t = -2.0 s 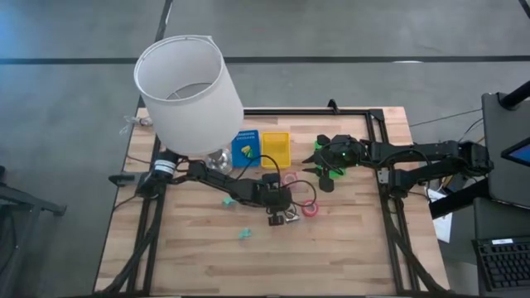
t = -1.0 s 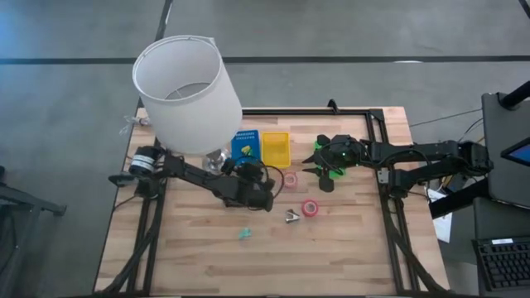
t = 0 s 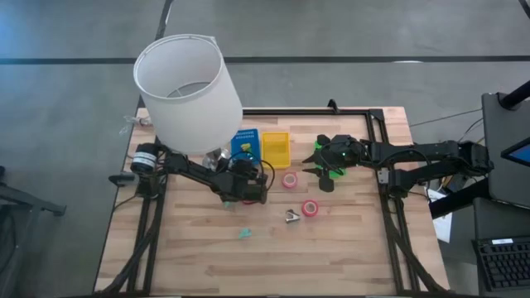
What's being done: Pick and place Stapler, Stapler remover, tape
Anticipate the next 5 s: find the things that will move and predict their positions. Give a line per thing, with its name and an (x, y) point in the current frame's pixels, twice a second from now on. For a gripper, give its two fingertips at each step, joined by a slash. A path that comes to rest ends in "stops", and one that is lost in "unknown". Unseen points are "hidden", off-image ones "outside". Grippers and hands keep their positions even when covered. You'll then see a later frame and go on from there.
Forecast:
robot's left gripper: (246, 158)/(252, 160) (261, 158)/(266, 161) (272, 180)/(275, 183) (271, 191)/(273, 194) stops
robot's right gripper: (303, 170)/(303, 163) (303, 170)/(303, 163) (305, 175)/(305, 168) (307, 200)/(305, 193) (300, 209)/(299, 203) (295, 213)/(294, 207) (292, 213)/(291, 207) stops

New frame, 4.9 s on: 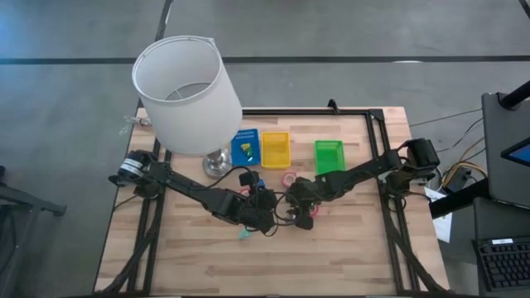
metal staple remover: (292, 216) (292, 216) (292, 216) (292, 216) (293, 216) (282, 209) (272, 171) (274, 157) (278, 150) (276, 148) (273, 147)
robot's left gripper: (272, 189)/(273, 192) (272, 189)/(273, 192) (272, 189)/(273, 192) (272, 188)/(273, 192) (271, 186)/(272, 190) (261, 190)/(262, 193) (248, 197)/(250, 201) (248, 196)/(249, 200) (249, 194)/(250, 198) (251, 191)/(252, 194) (252, 190)/(253, 193)
robot's right gripper: (290, 213)/(290, 207) (290, 213)/(291, 208) (290, 215)/(290, 210) (289, 219)/(289, 214) (291, 218)/(290, 217) (278, 212)/(278, 210) (268, 167)/(268, 165) (272, 143)/(273, 141) (273, 143)/(274, 141) (271, 146)/(272, 144) (267, 143)/(268, 141)

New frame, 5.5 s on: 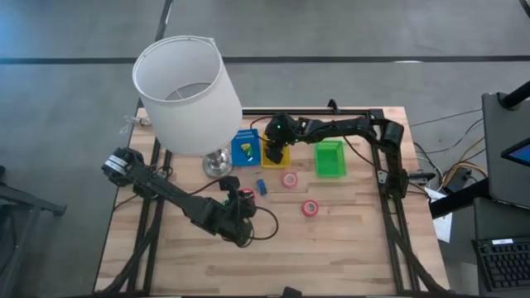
teal mini stapler: hidden hidden hidden (245, 233) (246, 233) (246, 232) (255, 223) (266, 216) (270, 213) stops
robot's left gripper: (252, 191)/(253, 195) (251, 194)/(253, 197) (249, 214)/(250, 218) (240, 233)/(242, 242) (240, 231)/(243, 241) (243, 233)/(245, 237) (257, 226)/(258, 228) (266, 212)/(267, 214) (269, 208)/(270, 211) stops
robot's right gripper: (267, 145)/(269, 140) (273, 158)/(274, 152) (278, 194)/(277, 187) (289, 195)/(288, 186) (291, 196)/(291, 187) (288, 196)/(287, 187) (280, 218)/(276, 209) (277, 215)/(273, 206) (276, 213)/(273, 204) (275, 211)/(273, 207) (275, 209)/(274, 209)

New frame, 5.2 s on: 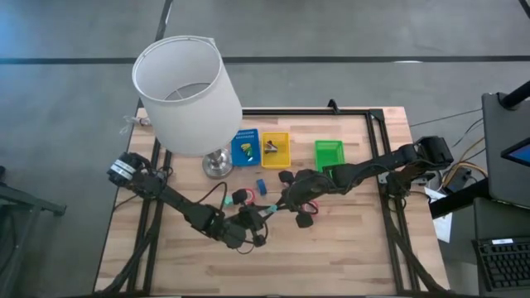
teal mini stapler: (272, 209) (273, 190) (273, 170) (274, 155) stops
robot's left gripper: (270, 206)/(273, 211) (269, 206)/(271, 211) (269, 206)/(271, 211) (269, 206)/(271, 211) (269, 206)/(271, 211) (269, 206)/(271, 211) (269, 206)/(271, 211) (269, 206)/(271, 211) (252, 208)/(254, 213) (235, 198)/(238, 207) (227, 194)/(230, 204)
robot's right gripper: (275, 209)/(275, 208) (282, 199)/(282, 199) (280, 154)/(280, 153) (278, 160)/(278, 159) (275, 157)/(276, 152) (278, 160)/(278, 153) (278, 163)/(277, 156) (277, 160)/(277, 153) (276, 176)/(275, 170) (276, 193)/(274, 186) (276, 194)/(275, 188)

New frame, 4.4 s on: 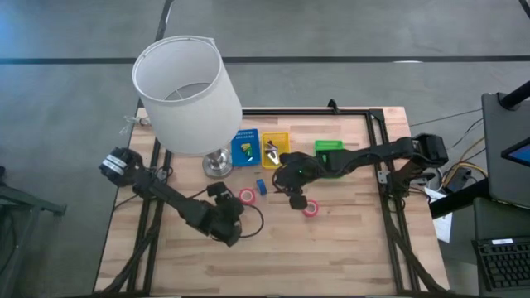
teal mini stapler: hidden hidden hidden hidden (253, 201) (257, 199) (261, 197) (273, 198) (283, 197) (276, 158) (272, 153)
robot's left gripper: (238, 199)/(241, 207) (228, 194)/(232, 206) (227, 198)/(230, 206) (240, 204)/(240, 205) (252, 204)/(253, 205) (259, 198)/(260, 200) stops
robot's right gripper: (276, 193)/(274, 186) (276, 194)/(275, 188) (276, 194)/(275, 188) (271, 195)/(270, 190) (265, 201)/(264, 195) (263, 202)/(261, 195) (263, 200)/(262, 199) (269, 201)/(268, 199) (289, 197)/(289, 196) (281, 157)/(281, 155) (279, 155)/(279, 153)

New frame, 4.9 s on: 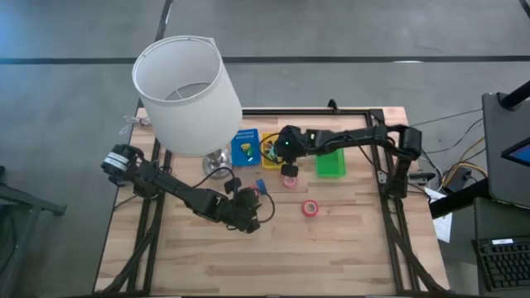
robot's right gripper: (279, 155)/(279, 153) (278, 156)/(279, 150) (280, 163)/(281, 156) (291, 192)/(291, 184) (288, 189)/(289, 180) (290, 186)/(290, 180) (303, 193)/(302, 191) (320, 157)/(320, 155) (324, 159)/(325, 157) (320, 161)/(322, 157) (324, 160)/(327, 153)

